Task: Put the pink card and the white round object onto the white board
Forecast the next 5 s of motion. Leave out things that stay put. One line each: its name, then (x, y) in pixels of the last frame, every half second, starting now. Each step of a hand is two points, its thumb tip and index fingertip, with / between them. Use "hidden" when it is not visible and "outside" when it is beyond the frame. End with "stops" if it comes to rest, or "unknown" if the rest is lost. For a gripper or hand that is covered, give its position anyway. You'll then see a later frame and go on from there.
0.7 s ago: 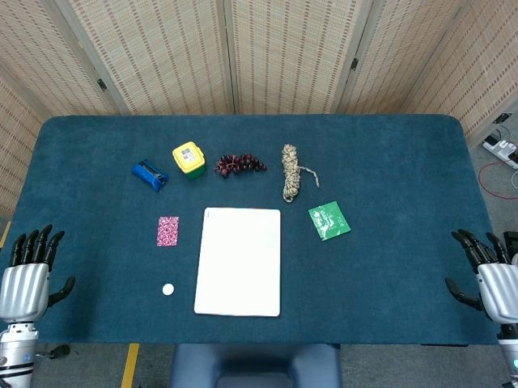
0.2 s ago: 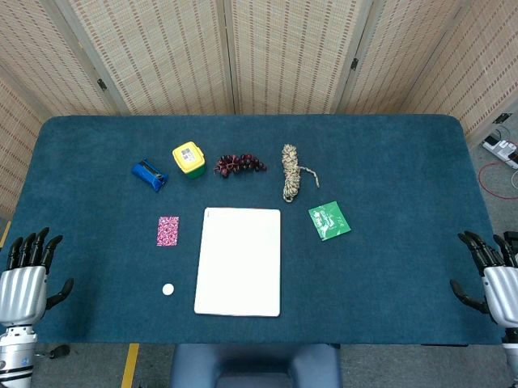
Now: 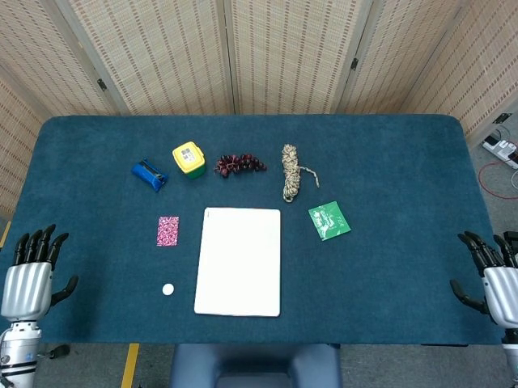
pink patterned card: (168, 231) (168, 231) (168, 231) (168, 231) (168, 231) (168, 231) (168, 232) (178, 232) (205, 238) (232, 246) (236, 247)
left robot hand: (76, 276)/(67, 234) (115, 253)/(117, 211) (147, 241)/(155, 198) (161, 244)/(172, 203) (165, 248)/(174, 211) (164, 249)/(171, 213) (165, 248)/(171, 213) (171, 250)/(182, 213) (195, 254)/(211, 219) (216, 259)/(233, 227) (197, 271)/(216, 235)
right robot hand: (452, 280)/(458, 234) (454, 282)/(461, 236) (457, 282)/(465, 236) (458, 281)/(466, 235) (459, 280)/(467, 234) (460, 281)/(468, 235) (459, 281)/(466, 236) (457, 281)/(465, 236) (459, 282)/(466, 237) (462, 282)/(469, 238) (457, 281)/(463, 237)

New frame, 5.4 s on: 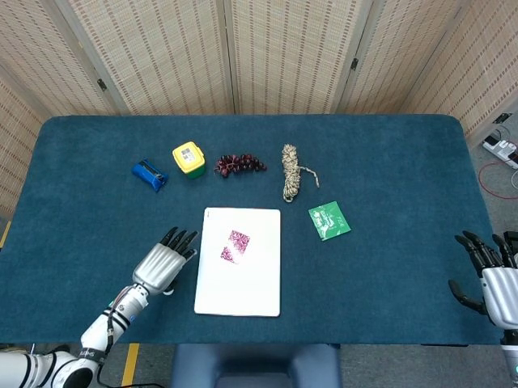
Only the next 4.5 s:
white round disc: (168, 289) (168, 289) (168, 289) (168, 289) (168, 288) (180, 277) (212, 259) (234, 249) (238, 246) (238, 247)
left robot hand: (172, 289)/(196, 251) (164, 296)/(179, 268) (164, 297)/(176, 272) (165, 297)/(176, 274) (165, 295)/(174, 274) (177, 284)/(186, 263) (208, 265)/(219, 243) (230, 256)/(242, 233) (234, 251)/(246, 223) (191, 232)/(198, 195)
right robot hand: (450, 280)/(455, 236) (448, 281)/(452, 238) (448, 283)/(452, 239) (450, 284)/(454, 241) (450, 286)/(454, 242) (450, 286)/(455, 243) (454, 287)/(459, 244) (460, 287)/(466, 244) (462, 287)/(469, 243) (460, 281)/(465, 237)

